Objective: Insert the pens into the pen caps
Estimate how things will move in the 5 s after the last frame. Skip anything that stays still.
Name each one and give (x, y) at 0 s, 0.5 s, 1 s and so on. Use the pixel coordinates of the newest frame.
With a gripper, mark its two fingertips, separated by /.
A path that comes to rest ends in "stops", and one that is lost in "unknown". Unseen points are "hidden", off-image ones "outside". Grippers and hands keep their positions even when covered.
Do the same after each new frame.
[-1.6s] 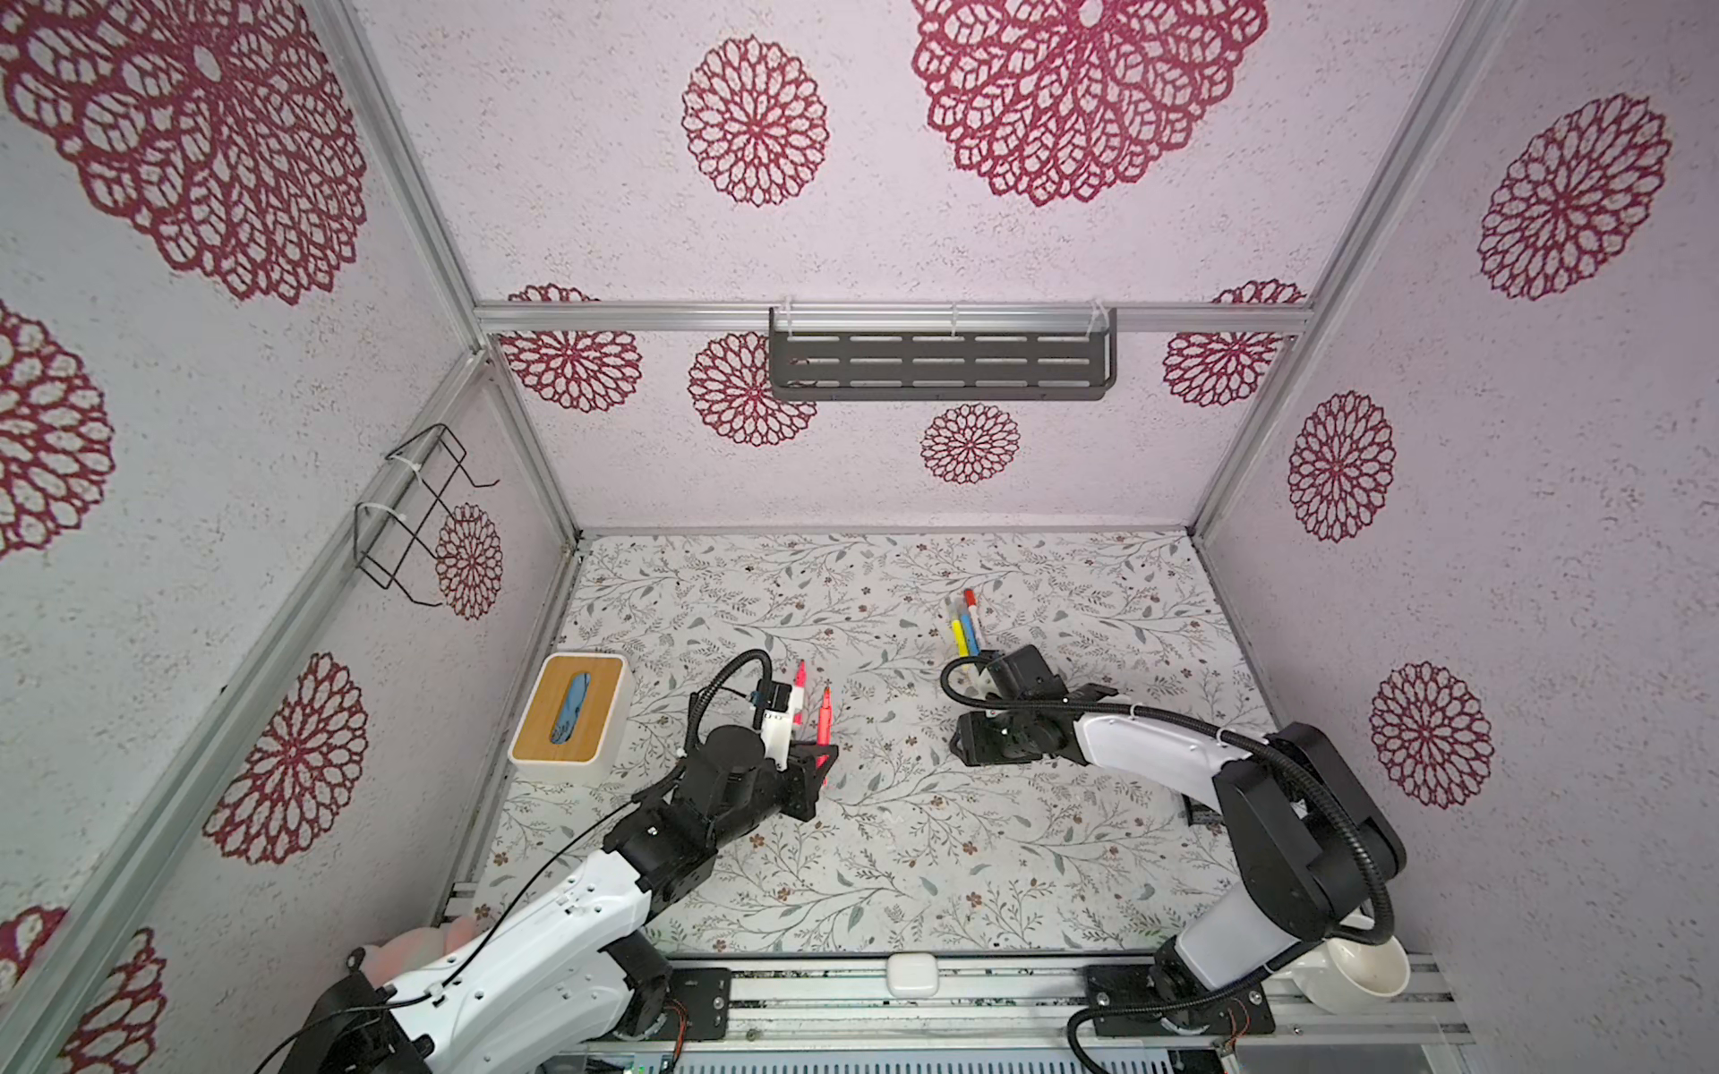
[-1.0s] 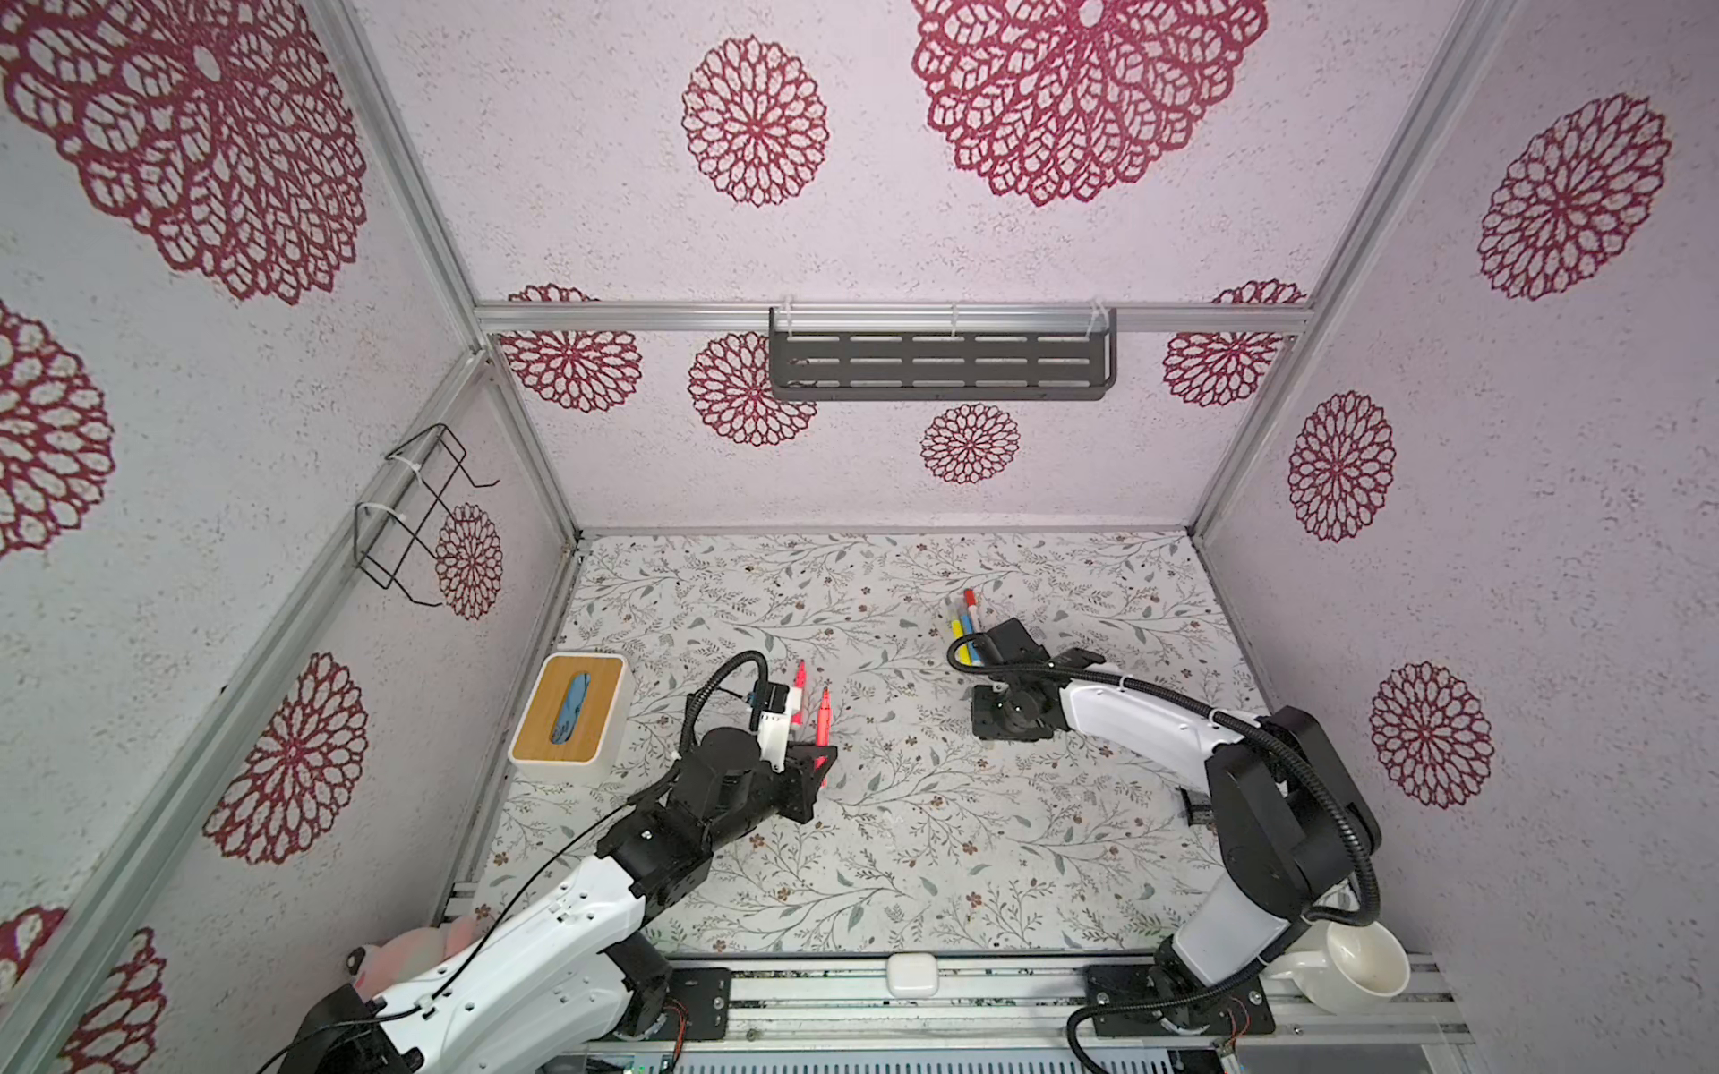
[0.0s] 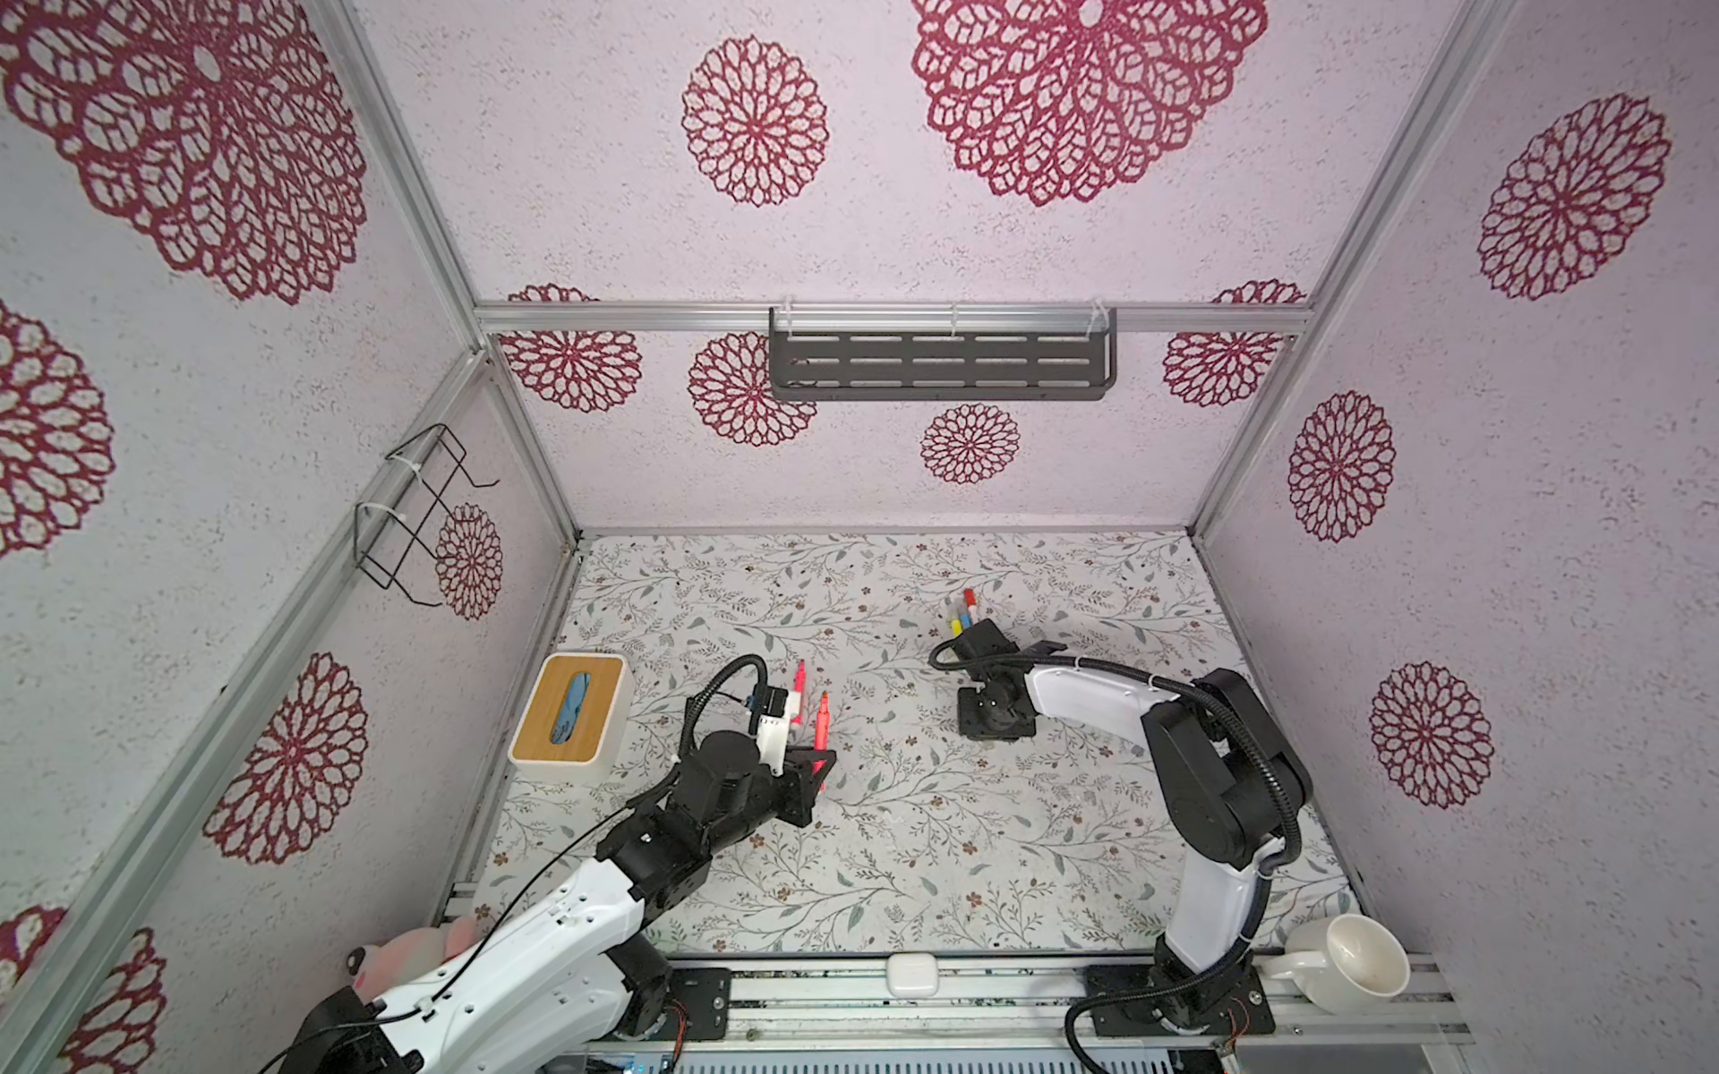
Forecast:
pink highlighter pen: (822, 730) (826, 727) (835, 730) (866, 740) (890, 746) (893, 745) (894, 744) (895, 742) (899, 736) stops
robot's left gripper: (823, 754)/(832, 756) (823, 753)/(832, 756) (840, 752)/(849, 755) (875, 766)/(883, 769) (900, 761)/(908, 764) (900, 759)/(908, 763) (901, 758)/(909, 762) (900, 756)/(908, 761) (905, 751)/(913, 755) (912, 737)/(919, 741) (917, 738)/(924, 744)
robot's right gripper: (978, 727)/(992, 727) (957, 731)/(963, 731) (928, 670)/(934, 669) (925, 658)/(929, 657) (909, 657)/(913, 655) (900, 660)/(904, 660) (897, 663)/(900, 662) (894, 674)/(897, 673) (898, 676)/(902, 674) (906, 698)/(919, 681) (926, 660)/(941, 648)

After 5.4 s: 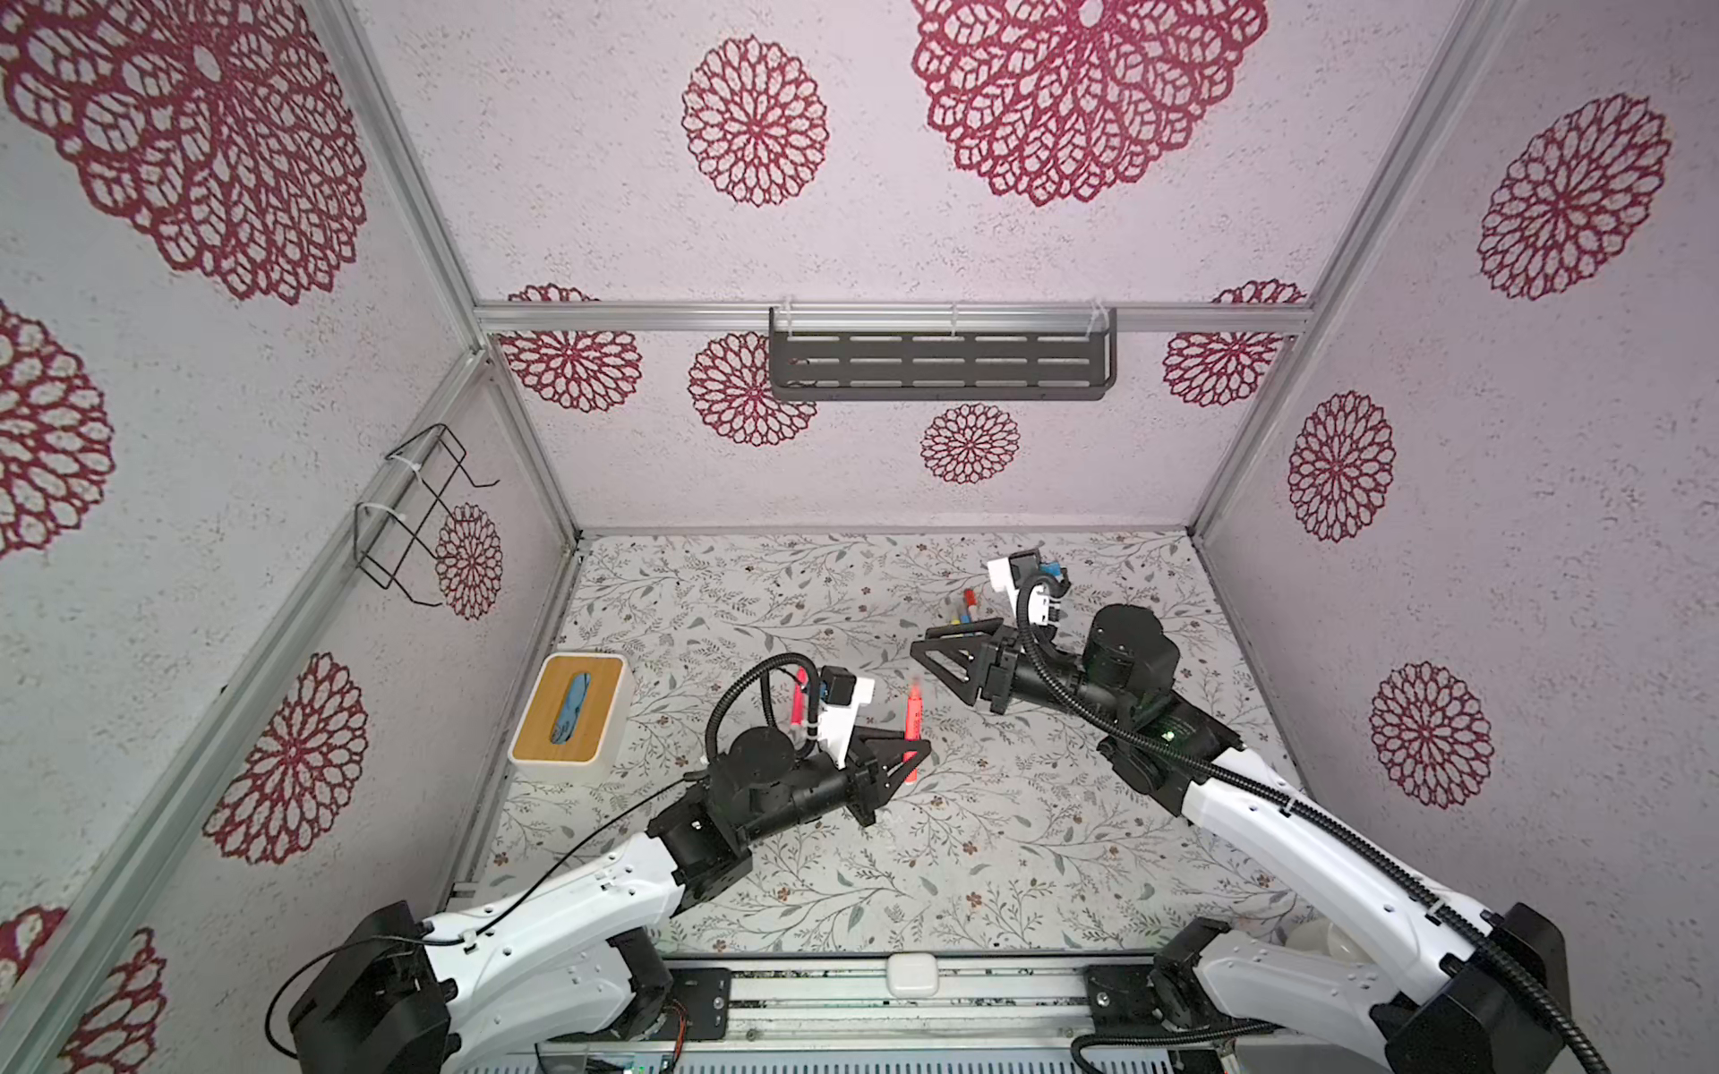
pink highlighter pen: (913, 730) (916, 733) (919, 741) (919, 752) (915, 757) (907, 760) (896, 768) (885, 777) (858, 736) stops
clear pen cap: (913, 682) (916, 685) (919, 693) (919, 701) (915, 706) (907, 709) (899, 717) (893, 726) (857, 691) stops
robot's left gripper: (922, 742)/(929, 748) (924, 745)/(930, 751) (925, 748)/(932, 755) (930, 756)/(934, 763) (926, 762)/(930, 769) (915, 760)/(918, 766) (908, 770)/(912, 776) (893, 778)/(896, 784) (869, 730)/(875, 735) stops
robot's right gripper: (913, 648)/(926, 635) (900, 668)/(905, 661) (900, 676)/(904, 671) (901, 688)/(903, 681) (897, 696)/(898, 689) (884, 698)/(888, 691) (877, 712)/(883, 704) (873, 721)/(877, 714) (905, 724)/(929, 693) (878, 718)/(900, 696) (860, 711)/(877, 693)

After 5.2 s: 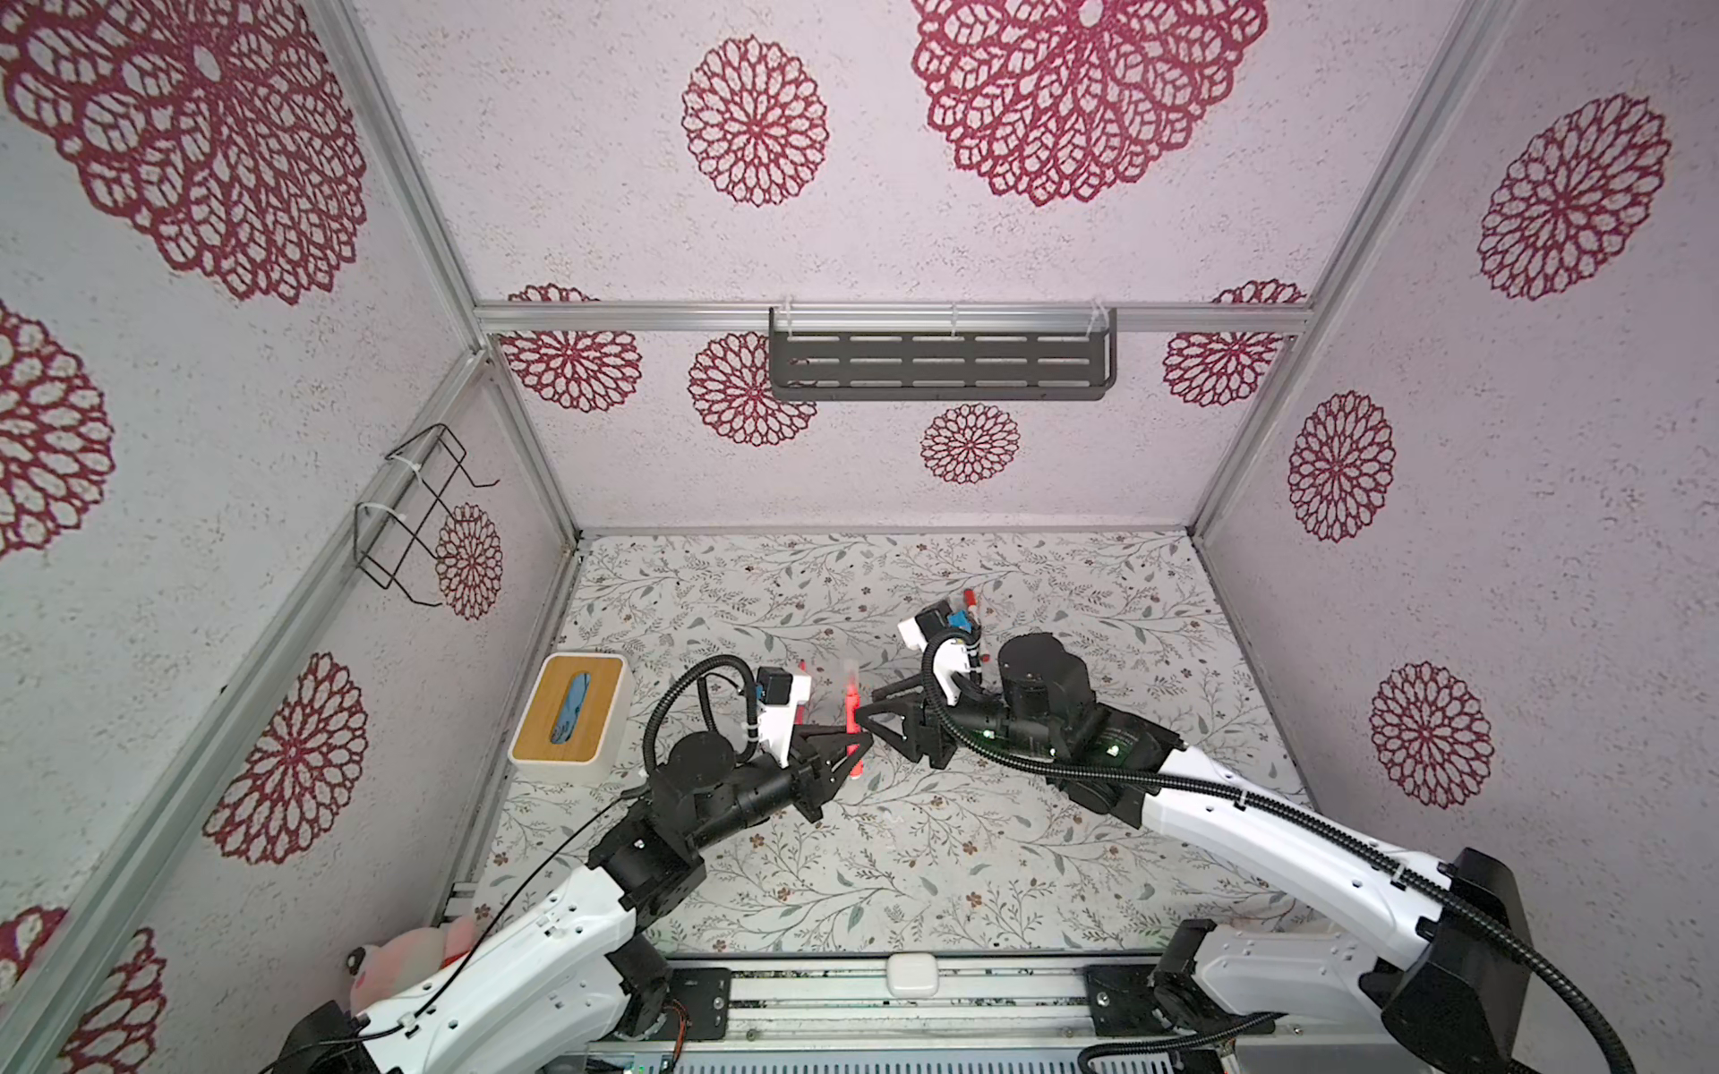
pink highlighter pen: (854, 730) (857, 733) (858, 731) (873, 717) (913, 692) (921, 674) (931, 661) (948, 650) stops
robot's left gripper: (864, 735)/(871, 740) (867, 737)/(874, 742) (866, 737)/(874, 742) (851, 730)/(879, 746) (822, 728)/(855, 740) (806, 727)/(840, 737) stops
robot's right gripper: (856, 714)/(872, 697) (845, 720)/(859, 705) (842, 718)/(848, 712) (859, 697)/(867, 692) (905, 663)/(914, 661) (911, 653)/(920, 651) (917, 639)/(925, 637) (941, 631)/(950, 628) (938, 635)/(960, 629) (906, 635)/(928, 630) (912, 656)/(934, 651)

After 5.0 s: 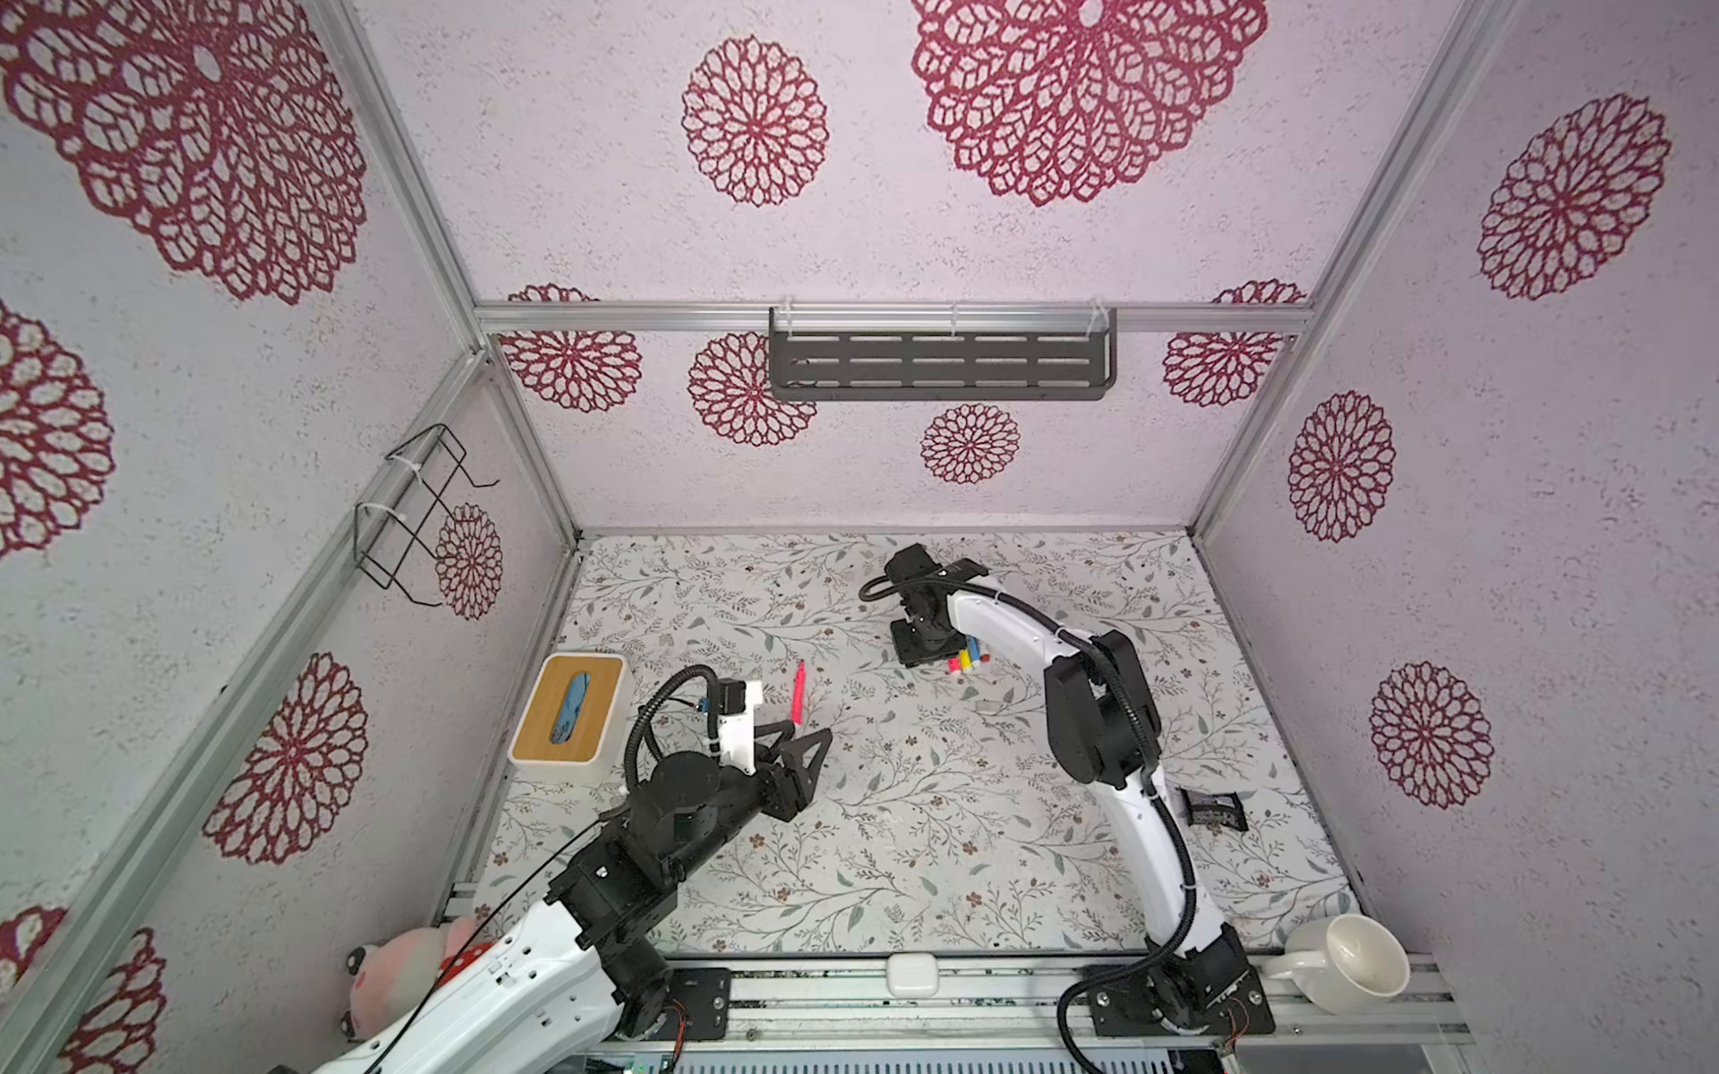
pink highlighter pen: (798, 693) (798, 693) (798, 693) (798, 693) (798, 693) (798, 693) hidden hidden (802, 694) (833, 704) (864, 715)
robot's left gripper: (795, 727)/(830, 736) (794, 729)/(829, 738) (791, 729)/(826, 738) (785, 730)/(823, 738) (778, 732)/(821, 736) (771, 709)/(812, 704) (784, 701)/(820, 696) (782, 706)/(811, 703) (793, 701)/(803, 700) (810, 710)/(819, 710) (865, 728)/(873, 730)
robot's right gripper: (911, 656)/(933, 651) (921, 647)/(944, 643) (929, 646)/(952, 642) (914, 640)/(946, 634) (910, 590)/(947, 582) (945, 661)/(983, 652) (974, 699)/(1013, 690) (991, 707)/(1031, 700) (992, 709)/(1033, 703) (984, 707)/(1025, 702) (924, 720)/(955, 716)

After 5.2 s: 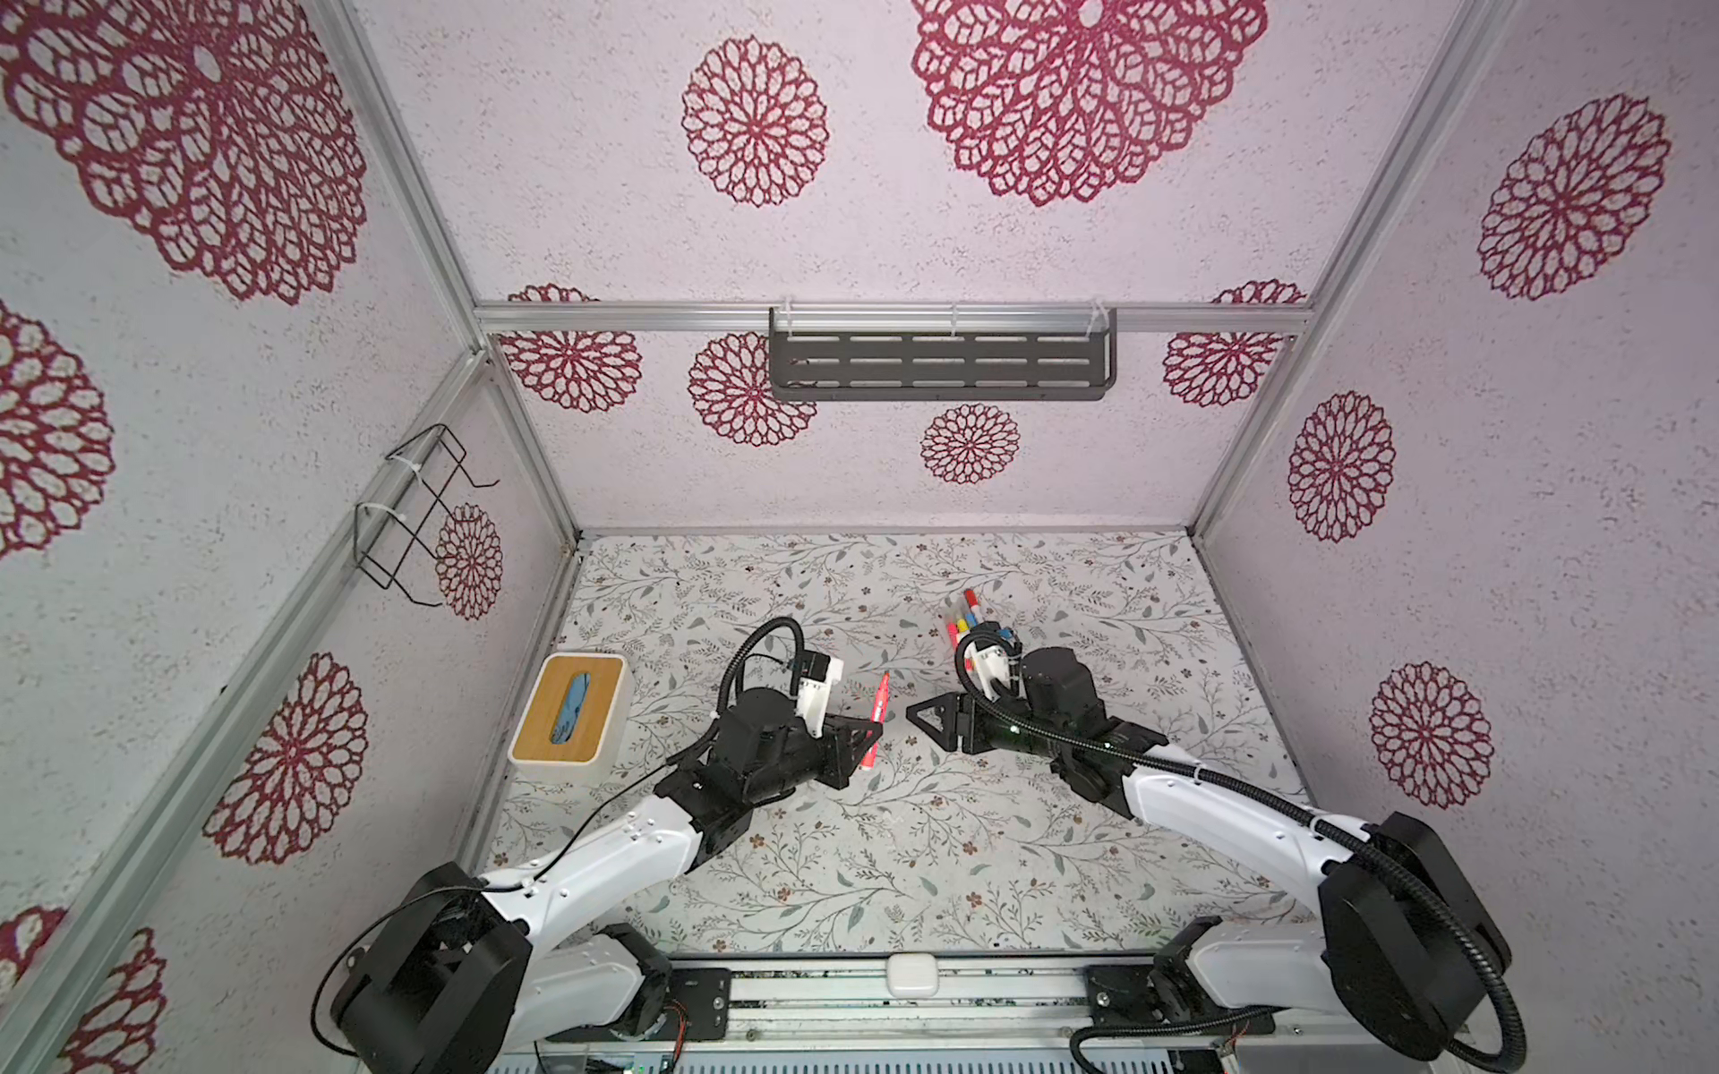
pink highlighter pen: (878, 720) (881, 724) (888, 730) (890, 732) (885, 723) (873, 710) (861, 709) (855, 713) stops
robot's left gripper: (873, 728)/(880, 731) (879, 732)/(887, 734) (890, 740)/(897, 743) (897, 740)/(914, 747) (895, 742)/(904, 745) (879, 723)/(889, 725) (867, 731)/(877, 734) (861, 732)/(871, 735) stops
robot's right gripper: (908, 713)/(934, 709) (884, 714)/(903, 711) (881, 712)/(886, 711) (878, 707)/(883, 706) (875, 710)/(886, 709) (954, 680)/(989, 694) (980, 710)/(1013, 728) (975, 705)/(1002, 722) (970, 687)/(995, 704) stops

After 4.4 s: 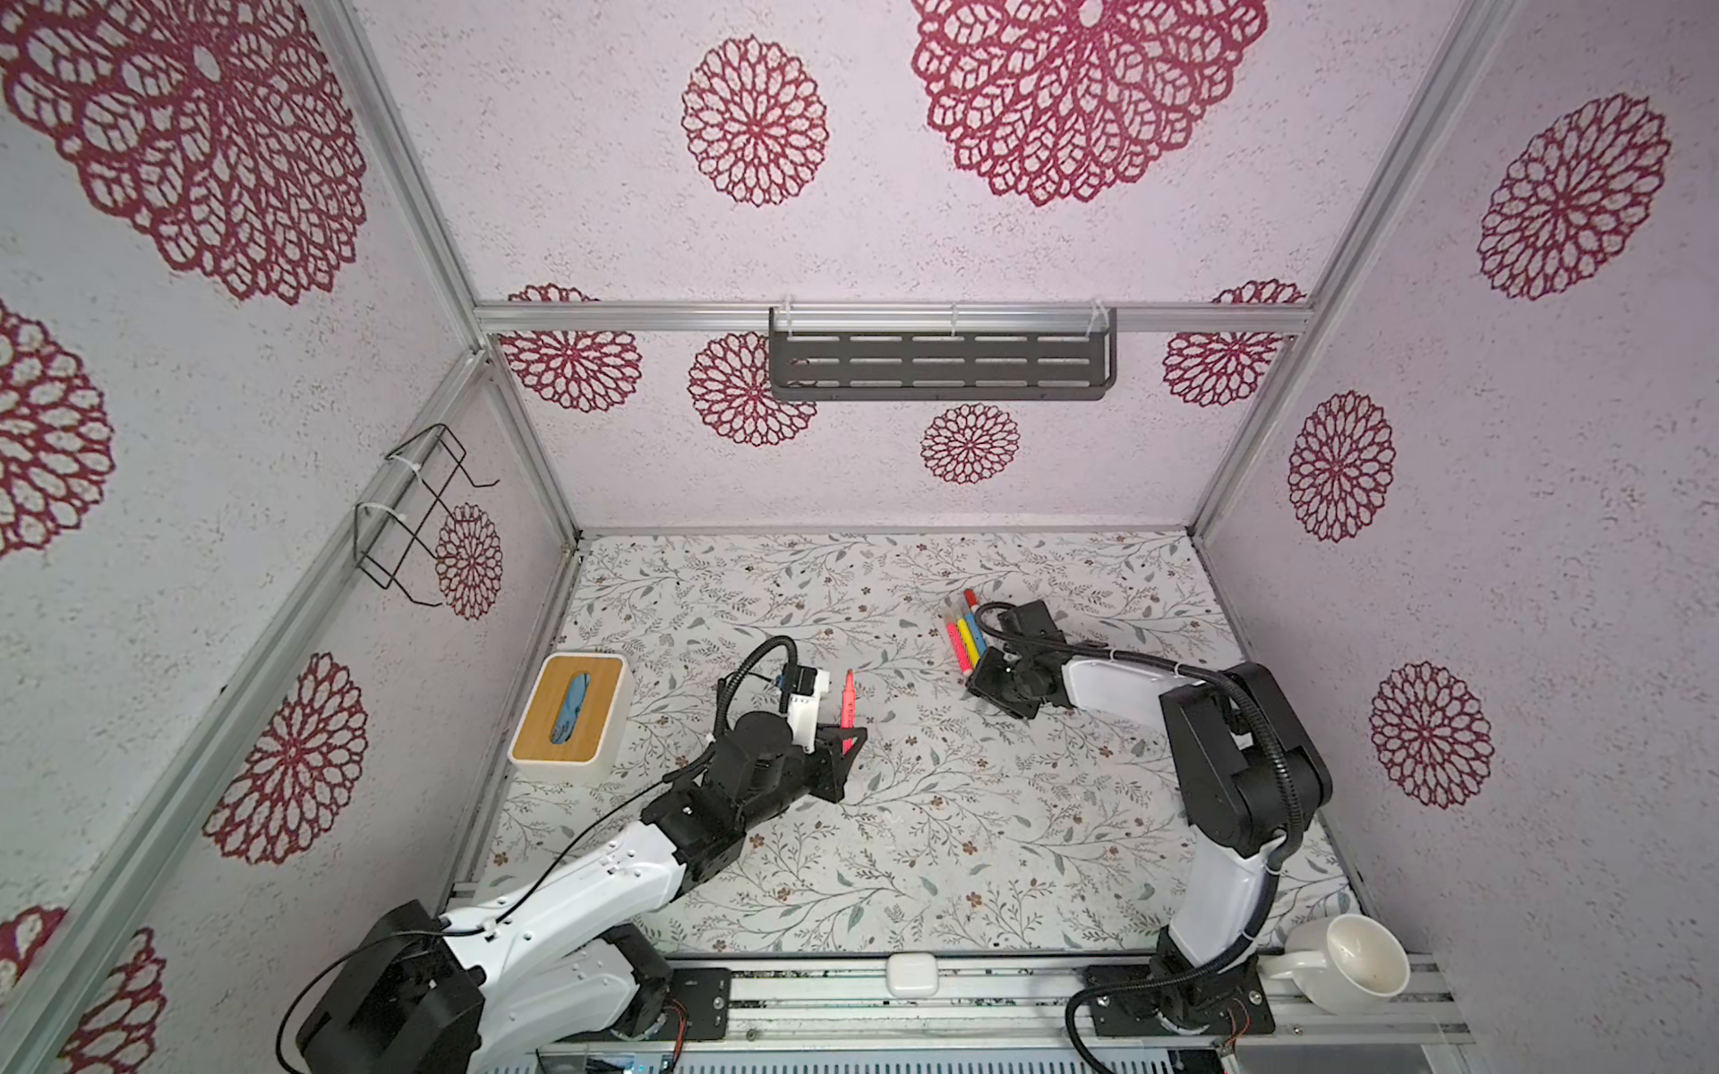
pink highlighter pen: (849, 714) (843, 714) (838, 714) (838, 714) (859, 722) (879, 725) (899, 727) stops
robot's left gripper: (854, 731)/(864, 734) (850, 732)/(859, 735) (844, 730)/(854, 733) (840, 731)/(850, 733) (869, 743)/(878, 747) (906, 752)/(914, 757) (913, 748)/(921, 753) stops
robot's right gripper: (970, 682)/(993, 695) (974, 691)/(991, 696) (981, 696)/(988, 697) (963, 700)/(970, 701) (953, 649)/(959, 650) (928, 635)/(932, 635) (910, 650)/(914, 650) (903, 656)/(907, 656) (902, 670)/(906, 669) (894, 718)/(917, 706) (916, 665)/(941, 654)

